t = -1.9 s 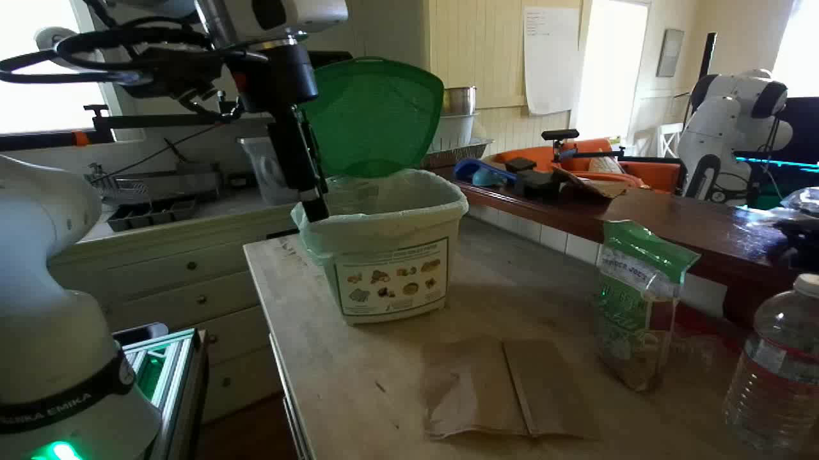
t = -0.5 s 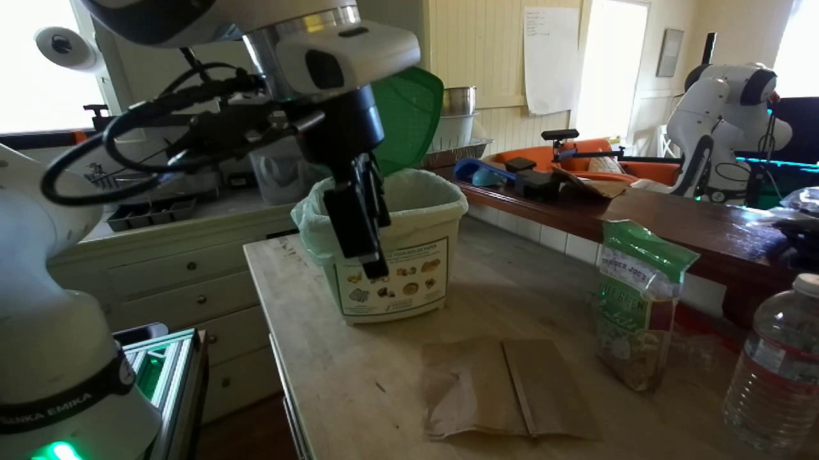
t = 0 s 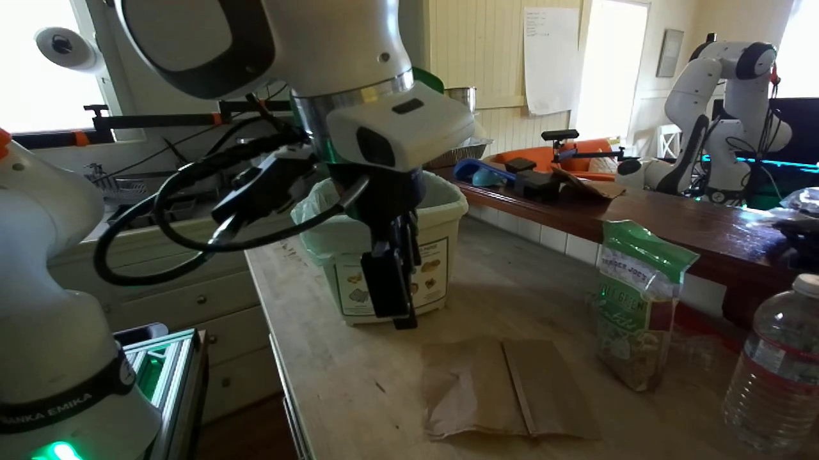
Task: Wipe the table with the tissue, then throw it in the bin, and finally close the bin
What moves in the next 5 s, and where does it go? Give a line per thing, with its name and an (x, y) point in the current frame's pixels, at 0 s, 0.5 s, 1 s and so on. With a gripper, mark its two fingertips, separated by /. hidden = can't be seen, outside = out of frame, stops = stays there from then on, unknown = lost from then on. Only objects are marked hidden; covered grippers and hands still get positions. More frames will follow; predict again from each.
gripper: (408, 325)/(412, 268) (403, 327)/(409, 269) (415, 348)/(402, 291) (459, 362)/(427, 310) (462, 362)/(429, 310) (473, 361)/(441, 311) (475, 378)/(451, 328) (478, 408)/(468, 351) (490, 415)/(492, 357) (497, 414)/(508, 358) (497, 409)/(509, 363)

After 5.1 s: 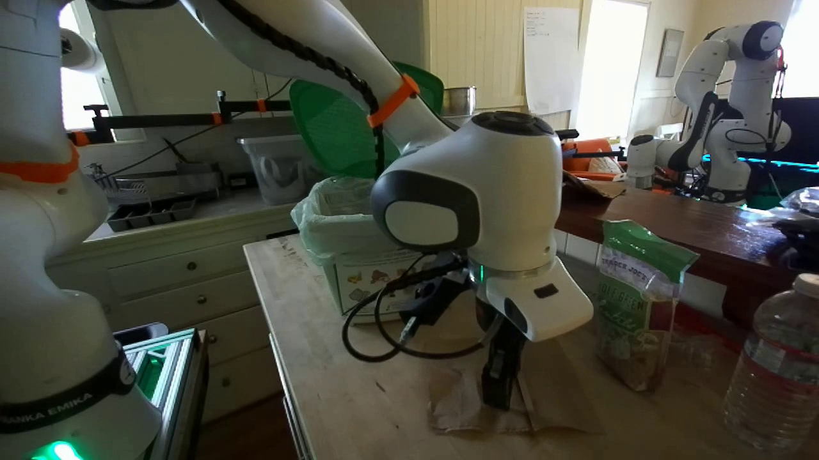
brown paper tissue: (509, 390) (509, 389) (508, 389) (506, 420) (504, 440) (486, 402) (488, 417) hidden (475, 386) (490, 426) (498, 448)
gripper: (500, 406)/(510, 368) (505, 391)/(507, 384) (497, 392)/(497, 389) (489, 418)/(488, 414) (486, 451)/(485, 447) (473, 390)/(471, 387) (476, 437)/(475, 433) outside (471, 391)/(469, 388) (474, 422)/(473, 418) (476, 459)/(475, 455)

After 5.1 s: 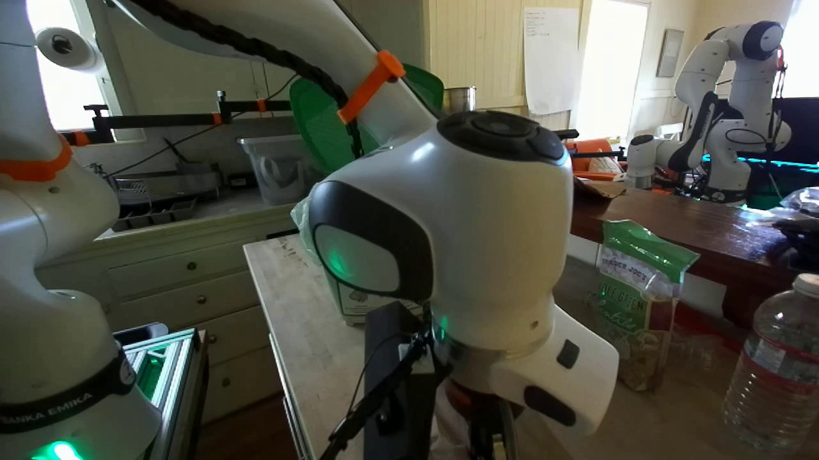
brown paper tissue: (499, 452) (523, 422) (545, 359) (557, 260) (525, 159) (466, 136) (419, 156) (396, 181) (389, 204) (388, 218) hidden
gripper: (480, 459)/(479, 455) (528, 436)/(526, 431) (549, 362)/(547, 358) (557, 248)/(554, 246) (534, 144)/(531, 143) (476, 122)/(474, 121) (436, 133)/(434, 132) (416, 159)/(414, 158) (410, 194)/(408, 193) (420, 203)/(402, 197) (443, 182)/(397, 167)

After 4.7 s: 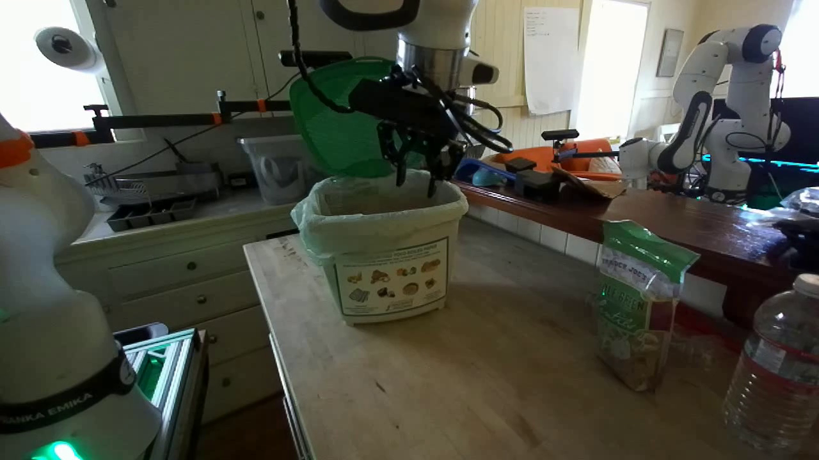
gripper: (429, 196)/(402, 187) (447, 176)/(398, 160) (468, 142)/(420, 125) (480, 84)/(434, 69) (464, 77)/(425, 60) (462, 75)/(425, 58) (463, 72)/(427, 53) (441, 79)/(410, 56) (430, 76)/(402, 53) (420, 90)/(394, 68) (427, 93)/(398, 78)

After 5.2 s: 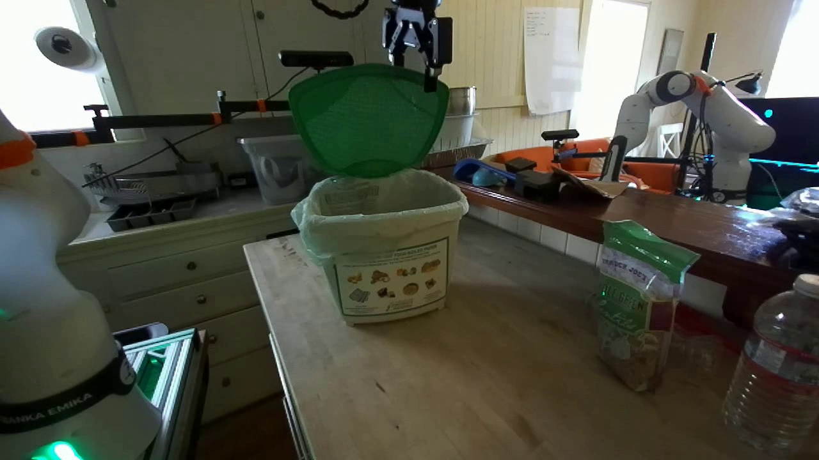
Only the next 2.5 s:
green bin lid: (369, 119) (383, 202) stops
gripper: (430, 92)/(400, 80) (441, 93)/(407, 88) (449, 83)/(414, 79) (446, 92)/(412, 83) (433, 106)/(401, 94) (427, 113)/(395, 101)

